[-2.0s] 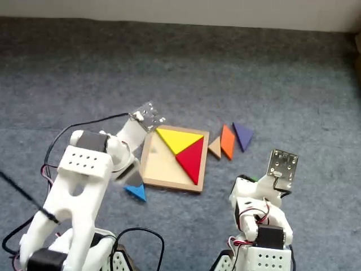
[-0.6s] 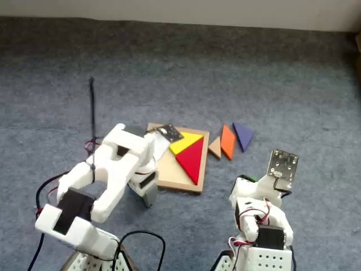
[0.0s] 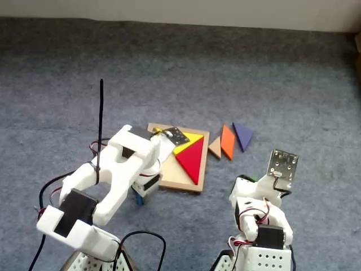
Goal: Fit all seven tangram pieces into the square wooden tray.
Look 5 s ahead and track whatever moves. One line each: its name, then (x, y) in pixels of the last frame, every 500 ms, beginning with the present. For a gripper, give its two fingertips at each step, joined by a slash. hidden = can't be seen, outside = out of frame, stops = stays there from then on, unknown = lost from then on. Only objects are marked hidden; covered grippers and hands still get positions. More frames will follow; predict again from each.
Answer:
small blue triangle: (139, 195) (146, 191) hidden hidden hidden (170, 172) (174, 174) (187, 179) stops
left gripper: (132, 192)/(144, 202) (138, 189)/(151, 198) (143, 177)/(156, 186) (155, 169)/(166, 179) (164, 161)/(171, 173) (161, 154)/(170, 166) (154, 167)/(162, 178) (167, 175)/(173, 186) (153, 171)/(163, 180) (114, 181)/(126, 188) (100, 189)/(113, 193)

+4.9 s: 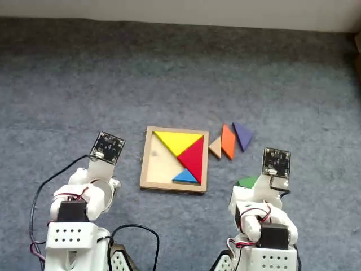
green square: (249, 186) hidden hidden hidden hidden hidden (227, 167) (191, 165) (174, 161) hidden hidden
left gripper: (100, 189)/(113, 193) (100, 189)/(113, 193) (100, 189)/(113, 193) (100, 189)/(113, 194) (100, 189)/(113, 194) (100, 189)/(113, 194) (97, 189)/(110, 193) (91, 189)/(104, 192) stops
right gripper: (232, 207)/(254, 211) (233, 196)/(256, 198) (231, 196)/(256, 195) (230, 195)/(254, 193) (232, 194)/(254, 191) (235, 187)/(256, 185) (217, 174)/(237, 169) (183, 174)/(201, 164) (166, 172)/(182, 160) (164, 176)/(181, 163) (164, 176)/(181, 163)

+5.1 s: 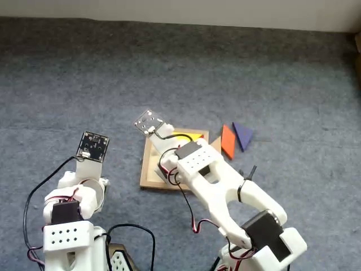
small tan triangle: (216, 147) (216, 147) (216, 147) hidden hidden (216, 147) (216, 147) (216, 147) (216, 161) stops
right gripper: (164, 176)/(180, 163) (163, 175)/(180, 162) (160, 173)/(180, 159) (168, 169)/(189, 155) (190, 160)/(212, 151) (215, 151)/(238, 145) (220, 141)/(245, 139) (213, 132)/(237, 130) (212, 145)/(236, 143) (216, 145)/(236, 142) (215, 144)/(232, 140)

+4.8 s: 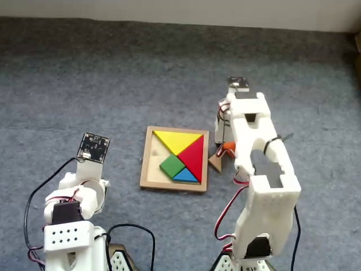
orange parallelogram: (230, 142) (218, 137) (194, 146) (176, 156) (175, 155) (175, 155) hidden hidden hidden hidden (155, 150)
right gripper: (219, 145)/(236, 142) (209, 142)/(225, 137) (189, 155)/(202, 148) (167, 164)/(182, 157) (166, 164)/(182, 156) (166, 164)/(182, 156) (158, 161)/(175, 155) (150, 158)/(168, 154) (143, 160)/(161, 155) (154, 157)/(173, 149) (209, 143)/(233, 137)

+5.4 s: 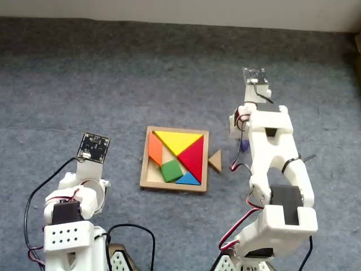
small tan triangle: (216, 161) (216, 161) (216, 161) (221, 164) (221, 174) (221, 180) (221, 180) (221, 179) (222, 178) hidden (221, 181)
right gripper: (231, 137)/(255, 135) (208, 148)/(229, 143) (201, 158)/(224, 153) (208, 163)/(228, 159) (212, 164)/(229, 160) (213, 175)/(230, 168) (207, 188)/(228, 176) (206, 188)/(227, 176) (209, 189)/(229, 178) (210, 189)/(230, 177) (211, 181)/(230, 169)

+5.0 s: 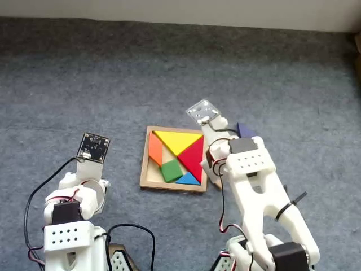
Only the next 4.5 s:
right gripper: (212, 181)/(230, 169) (202, 182)/(223, 168) (202, 183)/(225, 174) (206, 182)/(229, 175) (208, 179)/(231, 175) (207, 178)/(231, 175) (207, 179)/(231, 175) (208, 180)/(231, 176) (211, 179)/(232, 175) (213, 178)/(233, 173)

